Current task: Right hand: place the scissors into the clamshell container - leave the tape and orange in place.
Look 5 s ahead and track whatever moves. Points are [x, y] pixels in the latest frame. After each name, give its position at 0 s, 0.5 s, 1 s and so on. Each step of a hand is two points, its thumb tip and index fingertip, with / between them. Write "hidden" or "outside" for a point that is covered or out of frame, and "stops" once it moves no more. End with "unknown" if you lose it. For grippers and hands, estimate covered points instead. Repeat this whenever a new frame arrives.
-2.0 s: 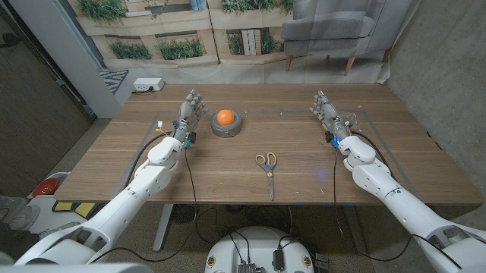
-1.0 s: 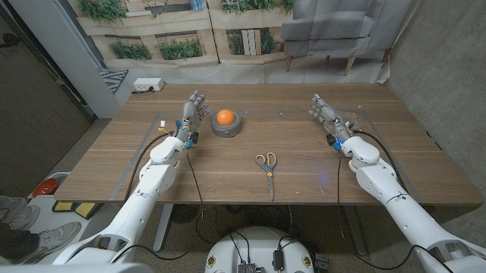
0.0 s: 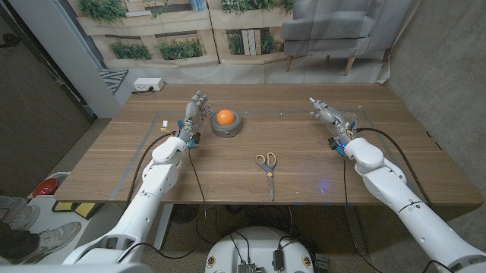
right robot hand: [310, 98]/[313, 100] [306, 100]/[310, 99] [303, 104]/[308, 100] [299, 108]/[307, 102] [296, 111]/[305, 104] [294, 115]/[304, 106] [292, 120]/[303, 108] [291, 124]/[302, 111] [290, 127]/[301, 113] [289, 132]/[301, 117] [287, 135]/[300, 120]

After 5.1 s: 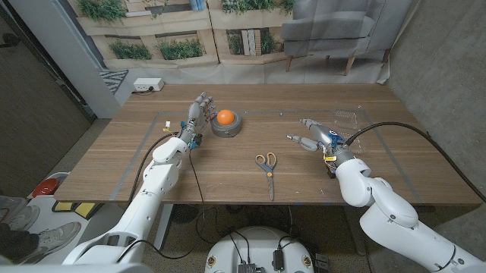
right robot hand: [287, 136]/[300, 121] [285, 140]/[299, 124] [283, 142]/[299, 126] [281, 144]/[299, 130] [278, 148]/[298, 132] [275, 151]/[295, 135] [273, 155]/[293, 138] [269, 158]/[289, 141] [264, 162]/[286, 144] [262, 165]/[284, 147] [259, 167]/[283, 151]

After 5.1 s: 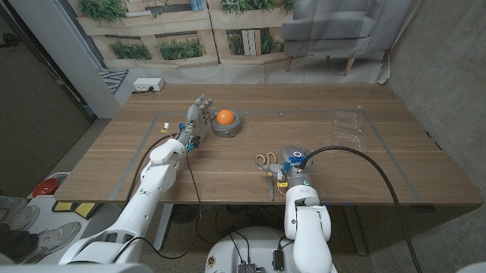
right robot hand: [259, 168]/[283, 152] [258, 170]/[280, 155] [258, 172]/[277, 158] [256, 174]/[275, 161] [256, 175]/[274, 163] [257, 176]/[275, 164] [259, 177]/[275, 166] [263, 177]/[274, 166] [267, 176]/[273, 166] [270, 175]/[273, 166] [272, 173]/[274, 165]

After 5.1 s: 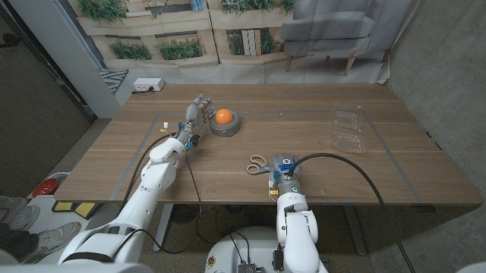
grey and yellow scissors: [268, 168] [269, 163] [270, 158] [272, 152] [277, 147] [283, 142] [287, 137] [292, 133] [297, 128] [303, 125] [310, 121]
right robot hand: [272, 173]/[274, 165] [273, 168]/[276, 159] [275, 162]/[277, 155] [277, 156]/[280, 150] [282, 151]/[285, 145] [287, 146]/[290, 140] [292, 141]/[295, 135] [297, 137]/[300, 131] [302, 132]/[305, 127] [308, 128]/[311, 123] [315, 125]/[318, 120]

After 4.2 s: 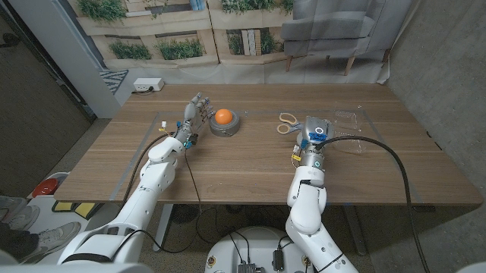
grey and yellow scissors: [299, 127] [306, 123] [313, 120] [320, 117] [325, 116] [330, 116] [335, 117] [339, 118] [343, 120] [347, 123] [351, 126]
right robot hand: [304, 130]/[307, 125] [311, 127]/[314, 122] [317, 124]/[321, 119] [324, 121]/[328, 115] [330, 120]/[333, 115] [335, 120]/[338, 114] [340, 120]/[343, 115] [344, 122]/[348, 116] [349, 124]/[353, 118] [352, 126]/[358, 121] [356, 129]/[362, 123]

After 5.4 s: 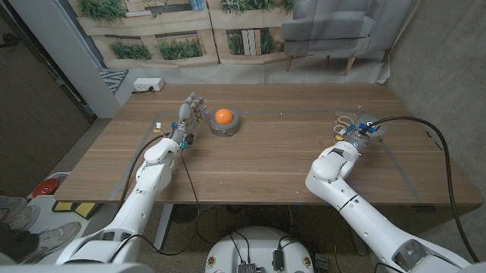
grey and yellow scissors: [353, 128] [352, 132] [352, 133] [351, 132] [350, 134] [349, 136] stops
right robot hand: [358, 131]/[364, 126] [358, 134]/[365, 129] [357, 135]/[365, 130] [354, 133]/[364, 130] [350, 132]/[363, 130] [346, 130]/[362, 129] [344, 128]/[361, 128] [340, 125]/[360, 123] [336, 118]/[356, 115] [333, 112]/[353, 109] [331, 110]/[351, 105]

